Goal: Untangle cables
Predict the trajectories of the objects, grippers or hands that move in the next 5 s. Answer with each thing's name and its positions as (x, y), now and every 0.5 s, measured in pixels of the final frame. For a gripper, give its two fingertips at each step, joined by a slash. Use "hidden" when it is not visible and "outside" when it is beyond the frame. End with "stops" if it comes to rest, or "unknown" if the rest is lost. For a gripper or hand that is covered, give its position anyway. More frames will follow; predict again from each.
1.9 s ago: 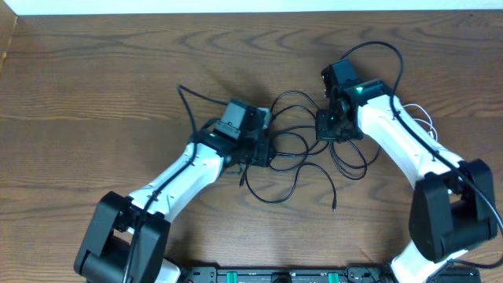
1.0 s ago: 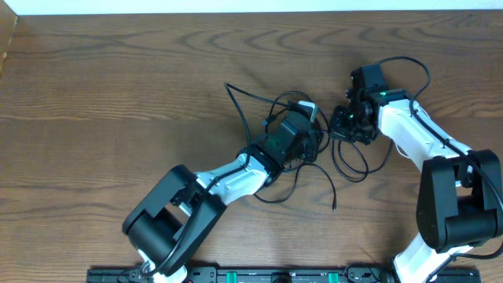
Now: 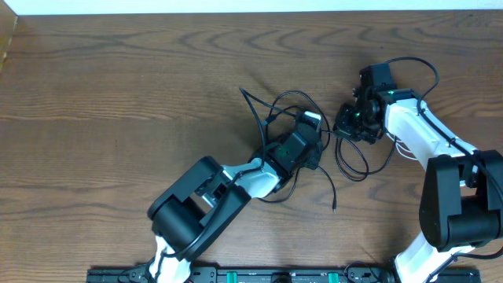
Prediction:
shorter black cable: (296, 143) (292, 143) (281, 145) (269, 147) (266, 144) (264, 141) (264, 141) (264, 141) (264, 142) (260, 143) (240, 142)
longer black cable: (323, 155) (320, 155) (301, 157) (281, 158) stops
robot's left gripper: (308, 137)/(320, 142) (309, 139)/(311, 140) (288, 112)/(290, 112) (162, 104)/(163, 103) (193, 136)/(195, 135) (220, 152)/(224, 151) (230, 155)/(249, 156) (234, 159)/(258, 162) (240, 161)/(264, 166) (252, 162)/(254, 162) (215, 119)/(216, 119)
robot's right gripper: (338, 131)/(338, 131) (337, 131)/(337, 131) (314, 133)/(314, 133) (261, 133)/(261, 133) (256, 141)/(256, 141) (280, 140)/(280, 140) (274, 137)/(274, 137) stops

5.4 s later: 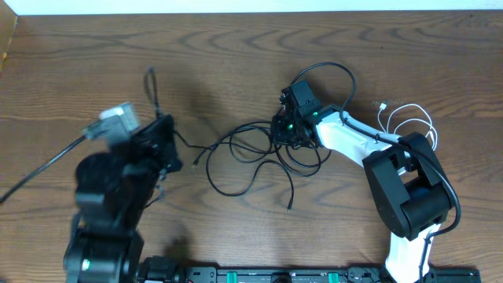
shorter black cable: (219, 138) (188, 128) (161, 114) (187, 114) (206, 126) (217, 138) (221, 144) (226, 150) (228, 155) (227, 159) (222, 161)
robot's left gripper: (165, 116)/(166, 116) (133, 115)/(134, 114) (105, 91)/(107, 91) (112, 44)/(114, 43) (130, 56)/(131, 55) (153, 88)/(155, 87) (173, 142)/(174, 141) (191, 157)/(194, 156) (190, 158)/(200, 155) (190, 160)/(203, 156) (188, 162)/(203, 158)

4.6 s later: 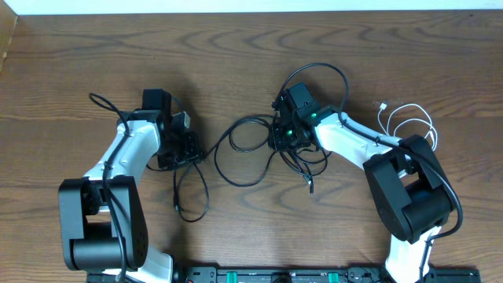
robot's left gripper: (190, 161)/(204, 157) (187, 162)/(203, 158) (187, 159)/(202, 155) (186, 160)/(201, 154) (181, 162)/(195, 152) (174, 161)/(187, 148) (179, 160)/(203, 134) (189, 177)/(200, 147) (196, 172)/(201, 151) (198, 169)/(200, 157) (182, 160)/(182, 159)

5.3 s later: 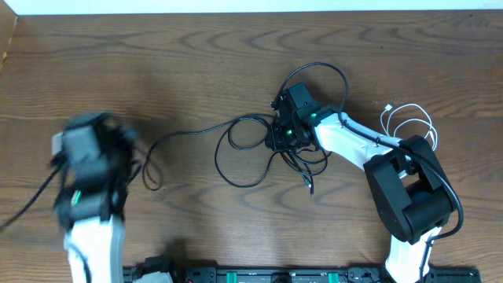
shorter black cable: (210, 145) (223, 160) (232, 169) (230, 169) (224, 169) (219, 170) (217, 171) (217, 171) (215, 172) (214, 172) (217, 164)
longer black cable: (284, 150) (284, 150) (284, 150) (284, 147) (284, 144) (286, 147) (289, 148) (291, 149) (291, 151) (293, 152) (297, 143)
robot's left gripper: (115, 137)/(115, 136) (90, 176)/(90, 171) (150, 169)/(158, 158) (191, 173)/(202, 165) (177, 159)/(190, 151) (174, 159)/(188, 151) (169, 160)/(183, 150) stops
robot's right gripper: (266, 142)/(275, 141) (260, 142)/(279, 140) (259, 133)/(279, 129) (245, 137)/(262, 132) (236, 153)/(253, 146) (239, 178)/(262, 163) (239, 199)/(254, 168) (245, 199)/(255, 166) (250, 190)/(252, 182) (240, 191)/(240, 191) (223, 135)/(223, 135)

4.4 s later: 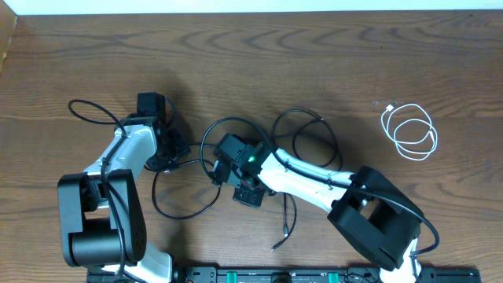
shorter black cable: (214, 175) (216, 166) (219, 157) (221, 161) (220, 172) (215, 175) stops
longer black cable: (292, 155) (296, 145) (300, 136) (318, 140) (340, 153) (330, 160) (334, 165) stops
robot's right gripper: (246, 193)/(246, 193) (222, 148)/(222, 148) (252, 86)/(252, 86) (397, 96)/(397, 96) (394, 122)/(394, 122) (362, 139)/(366, 139) (317, 148)/(349, 144) (277, 157)/(303, 153) (255, 174)/(268, 171) (263, 182)/(274, 181) (260, 170)/(269, 172)

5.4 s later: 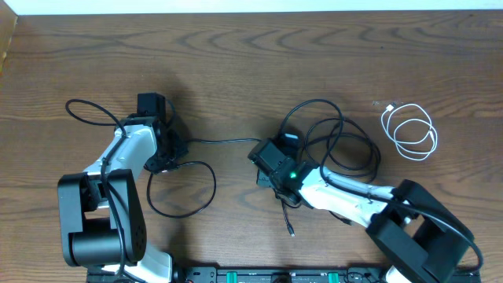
shorter black cable: (215, 175) (221, 167) (225, 160) (219, 164) (215, 164) stops
longer black cable: (336, 161) (339, 152) (348, 145) (347, 144) (340, 148) (337, 148) (336, 146) (335, 141) (335, 136) (333, 138) (332, 139)
robot's left gripper: (163, 162)/(178, 152) (163, 162)/(178, 152) (163, 162)/(178, 152) (159, 165)/(175, 154) (152, 168)/(166, 156) stops
robot's right gripper: (270, 170)/(270, 170) (270, 132)/(270, 132) (336, 118)/(336, 118) (345, 135)/(345, 135) (315, 141)/(337, 146) (323, 119)/(357, 117) (316, 130)/(349, 125) (331, 132)/(342, 130) (320, 123)/(321, 123) (311, 125)/(339, 122) (327, 112)/(363, 111)

